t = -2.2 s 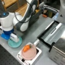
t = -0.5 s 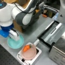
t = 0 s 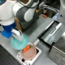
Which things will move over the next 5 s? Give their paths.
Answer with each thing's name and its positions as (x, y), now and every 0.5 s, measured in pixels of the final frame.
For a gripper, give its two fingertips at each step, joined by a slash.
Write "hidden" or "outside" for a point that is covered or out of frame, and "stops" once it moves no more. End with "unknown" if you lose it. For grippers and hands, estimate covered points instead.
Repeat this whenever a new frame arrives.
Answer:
teal bowl: (20, 42) (21, 41) (23, 41) (25, 40) (28, 40) (32, 38) (36, 33) (40, 27) (44, 24) (48, 25) (51, 26)
gripper: (15, 38)/(15, 38) (17, 39)/(17, 39) (18, 38)/(18, 38) (19, 38)/(20, 38) (23, 38)/(23, 38) (25, 36)/(25, 36) (30, 30)/(30, 31) (34, 24)/(34, 24) (38, 22)/(38, 22) (41, 23)/(42, 23) (45, 25)/(45, 25)

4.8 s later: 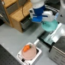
teal bowl: (50, 25) (52, 27) (54, 28) (57, 29) (60, 30) (61, 31) (60, 31) (60, 31) (58, 33) stops
gripper: (43, 24)/(44, 24) (46, 26)/(46, 26) (48, 27)/(48, 27) (50, 28)/(51, 28) (53, 30)/(54, 30) (54, 30)/(54, 30) (53, 30)/(53, 30) (53, 30)/(53, 30) (50, 30)/(55, 30) (48, 29)/(56, 30) (46, 28)/(54, 31)

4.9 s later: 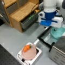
gripper: (46, 28)/(54, 30) (43, 28)/(52, 32) (35, 28)/(43, 32) (28, 29)/(36, 34) (25, 31)/(33, 36) (23, 33)/(31, 38) (23, 34)/(30, 40) (23, 36)/(30, 41) (22, 38)/(30, 43) (23, 39)/(30, 45) (23, 41)/(30, 46)

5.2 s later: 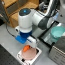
gripper: (23, 41)/(30, 46) (22, 42)/(29, 48) (22, 44)/(28, 50) (21, 45)/(28, 51) (22, 45)/(28, 51) (22, 46)/(29, 51) (22, 45)/(28, 51) (22, 45)/(28, 51) (23, 45)/(29, 50) (23, 44)/(29, 50) (24, 45)/(28, 49)

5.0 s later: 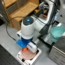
orange toy carrot: (27, 48) (27, 48) (27, 47) (27, 47) (27, 45) (26, 43) (25, 42) (24, 40) (24, 38) (26, 36) (29, 33)
gripper: (24, 45)/(28, 49) (25, 46)/(28, 49) (25, 45)/(28, 48) (25, 44)/(28, 47) (25, 43)/(28, 45) (24, 41)/(27, 44) (24, 40)/(27, 43) (23, 39)/(25, 42) (23, 34)/(24, 38) (27, 33)/(26, 37) (29, 30)/(28, 34)

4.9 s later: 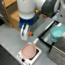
orange toy carrot: (29, 33) (32, 30) (36, 28) (41, 26) (45, 24) (47, 24) (48, 24) (49, 25) (51, 25) (54, 26) (54, 26)
gripper: (29, 31)/(27, 35) (32, 28)/(30, 32) (36, 26)/(34, 29) (41, 23)/(39, 27) (45, 22)/(43, 26) (47, 22)/(45, 25) (48, 23)/(45, 25) (50, 22)/(47, 25) (53, 24)/(51, 26) (54, 24)/(52, 27) (54, 24)/(52, 27)

